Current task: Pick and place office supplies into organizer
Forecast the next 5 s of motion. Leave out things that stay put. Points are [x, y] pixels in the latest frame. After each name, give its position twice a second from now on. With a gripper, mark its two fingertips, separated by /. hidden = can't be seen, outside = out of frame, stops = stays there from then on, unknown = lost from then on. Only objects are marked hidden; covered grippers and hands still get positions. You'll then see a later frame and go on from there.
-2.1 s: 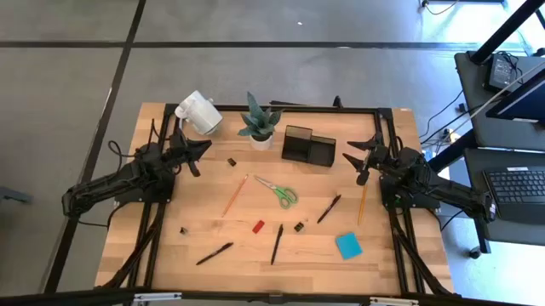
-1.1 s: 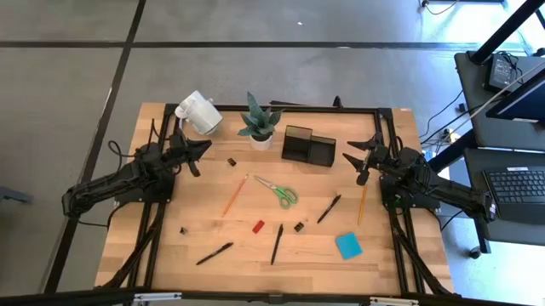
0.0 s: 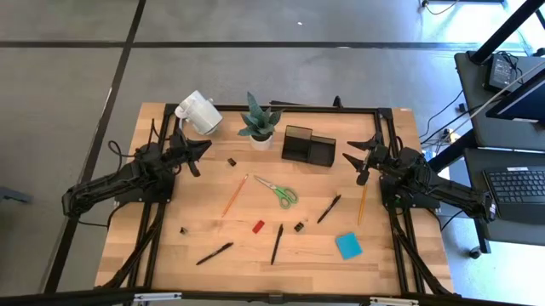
black binder clip: [299, 227] [299, 227] [299, 227] [299, 227] [299, 227] [299, 227] [299, 227] [299, 227] [298, 225] [296, 216] [294, 207]
robot's right gripper: [343, 154]/[347, 143] [343, 154]/[347, 143] [343, 154]/[347, 143] [344, 152]/[348, 142] [343, 158]/[346, 146] [313, 183]/[312, 170] [303, 233]/[297, 222] [304, 234]/[298, 225] [304, 230]/[300, 224] stops

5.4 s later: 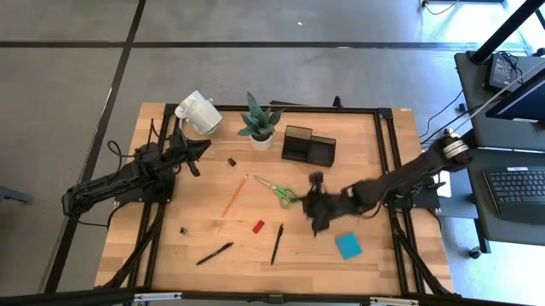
black binder clip: [292, 200] [294, 182] [296, 164] [297, 154] stops
robot's right gripper: [299, 192]/[299, 192] [303, 152]/[303, 152] [305, 152]/[305, 152] [302, 154]/[302, 153] [302, 156]/[304, 153] [304, 164]/[309, 152] [331, 191]/[331, 177] [338, 198]/[334, 189] [339, 202]/[334, 195] [340, 203]/[336, 199] [339, 202]/[338, 200]

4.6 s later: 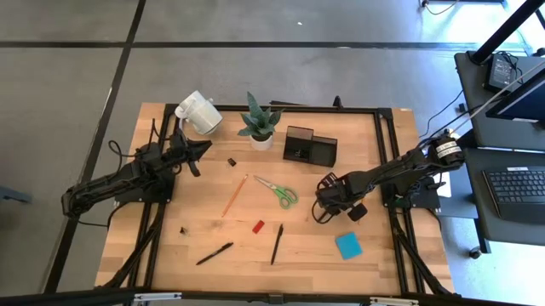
black pen: [330, 208] [328, 205] [324, 202] [324, 200] [323, 200] [322, 200] [321, 199] [320, 198] [319, 195] [317, 193] [315, 190]
robot's left gripper: [211, 142]/[212, 143] [211, 142]/[212, 143] [211, 142]/[212, 143] [211, 142]/[212, 143] [213, 144]/[213, 145] [219, 161]/[219, 163] [266, 165]/[267, 170] [294, 185]/[294, 188] [299, 189]/[299, 193] [303, 185]/[302, 193] [302, 181]/[301, 187]
robot's right gripper: [340, 203]/[337, 199] [339, 202]/[338, 200] [335, 201]/[335, 200] [337, 198]/[336, 197] [335, 198]/[334, 198] [334, 198]/[333, 198] [333, 199]/[333, 198] [334, 199]/[334, 198] [334, 199]/[334, 198] [332, 196]/[332, 196] [329, 194]/[329, 194]

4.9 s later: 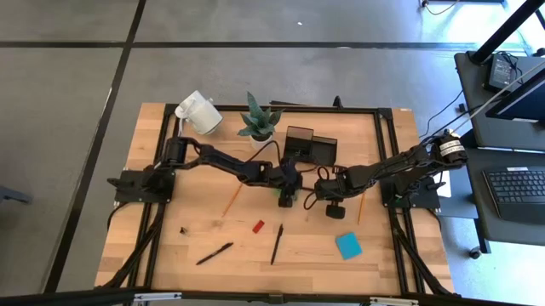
robot's left gripper: [302, 181]/[301, 187] [301, 185]/[301, 189] [298, 187]/[298, 188] stops
robot's right gripper: [330, 194]/[330, 194] [328, 193]/[328, 192] [327, 193]/[327, 190] [326, 196]/[328, 183] [327, 199]/[330, 186] [328, 200]/[331, 188] [328, 197]/[329, 190] [329, 195]/[330, 190] [335, 194]/[335, 190] stops

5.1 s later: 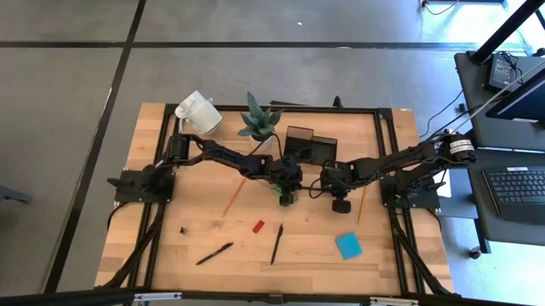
black pen: [314, 189] [315, 189] [317, 186] [318, 184] [315, 174] [312, 154] [307, 143] [303, 141] stops
robot's left gripper: [297, 189]/[297, 190] [289, 185]/[289, 189] [281, 179]/[282, 183] [274, 168]/[274, 173] [262, 170]/[263, 174] [254, 167]/[255, 171] [254, 168]/[255, 172] [254, 168]/[255, 172] [254, 168]/[256, 172] [254, 168]/[256, 172] [250, 163]/[251, 168]
robot's right gripper: [334, 193]/[334, 192] [334, 193]/[334, 192] [335, 189]/[335, 188] [335, 187]/[335, 186] [333, 177]/[333, 177] [337, 133]/[337, 132] [335, 125]/[335, 125] [330, 125]/[329, 124] [323, 130]/[323, 130] [324, 132]/[322, 128] [312, 131]/[311, 123]

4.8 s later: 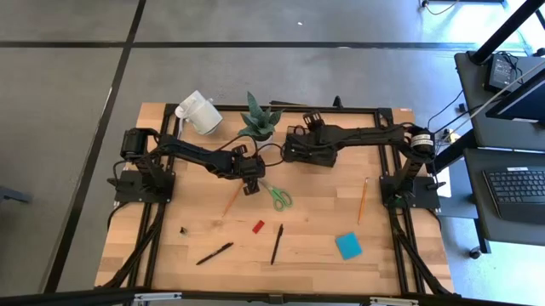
black binder clip: hidden hidden hidden hidden hidden hidden hidden [276, 162] [288, 155] [292, 153] [294, 151]
robot's left gripper: [255, 167]/[256, 172] [238, 158]/[238, 162] [233, 158]/[231, 164] [229, 159]/[227, 165] [230, 160]/[229, 164] [231, 161]/[231, 161] [238, 165]/[238, 165] [276, 158]/[276, 158] [290, 154]/[290, 154] stops
robot's right gripper: [320, 130]/[317, 124] [309, 147]/[310, 139] [315, 153]/[317, 145] stops

